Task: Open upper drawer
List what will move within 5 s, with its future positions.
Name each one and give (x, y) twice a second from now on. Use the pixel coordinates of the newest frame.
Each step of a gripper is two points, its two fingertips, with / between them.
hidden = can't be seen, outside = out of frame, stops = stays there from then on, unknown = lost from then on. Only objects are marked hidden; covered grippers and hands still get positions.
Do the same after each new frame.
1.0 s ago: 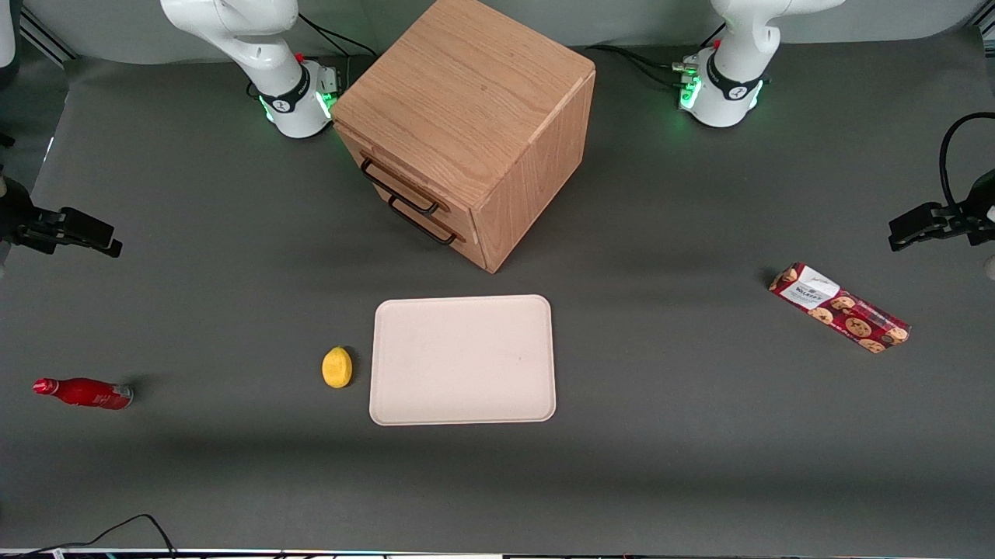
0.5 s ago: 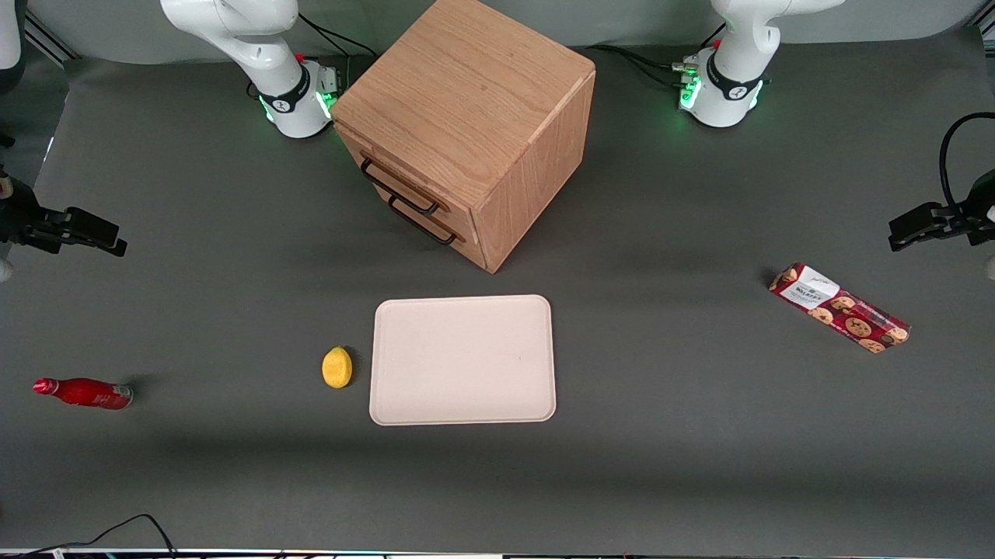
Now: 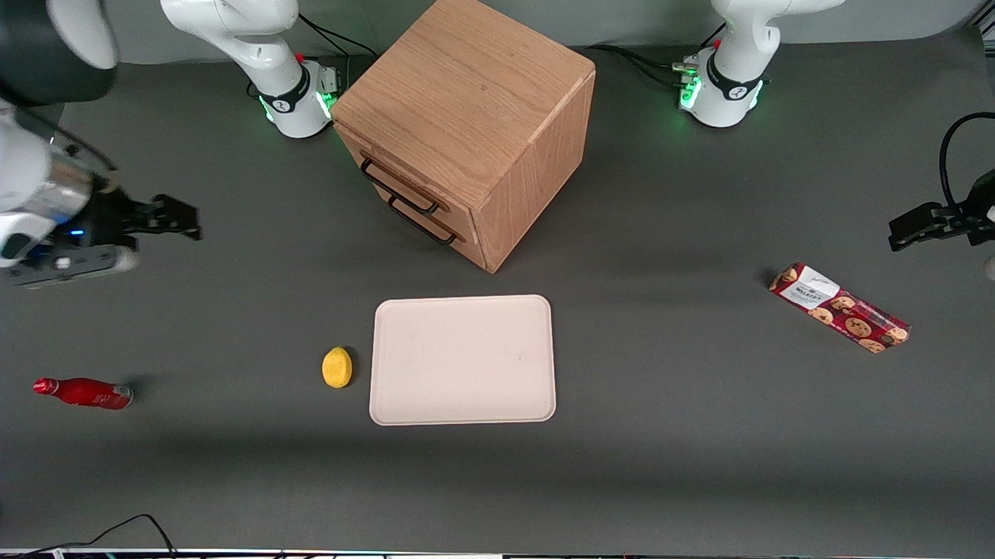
wooden upper drawer with black handle: (463, 121) (463, 121) (463, 121) (463, 121) (463, 121) (463, 121) (461, 124) (459, 126) (454, 132) (436, 152) (418, 173)
gripper: (140, 246)/(198, 235) (252, 244)/(298, 211) (312, 238)/(347, 198) (352, 232)/(383, 192) (367, 230)/(395, 192) (379, 231)/(407, 193) (383, 235)/(411, 198) (383, 237)/(411, 201) (374, 246)/(402, 210) (353, 264)/(384, 229) (334, 284)/(366, 250)

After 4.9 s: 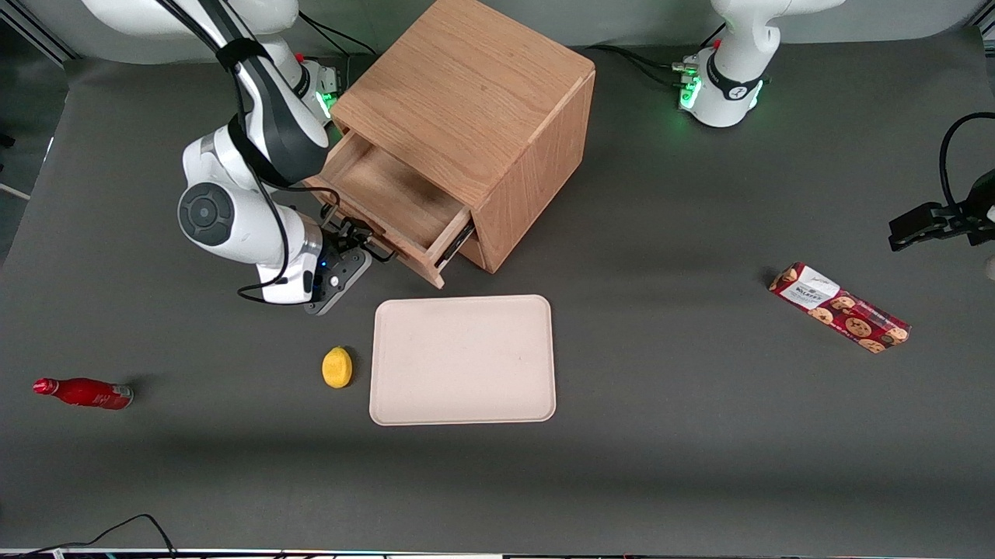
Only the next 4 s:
wooden upper drawer with black handle: (421, 169) (404, 188) (391, 203) (377, 218) (369, 228) stops
gripper: (337, 281)/(369, 246) (318, 299)/(351, 265) (301, 316)/(334, 281) (286, 328)/(320, 293) (275, 335)/(310, 301) (273, 337)/(308, 302) (267, 331)/(300, 295) (259, 326)/(293, 290) (196, 316)/(238, 279)

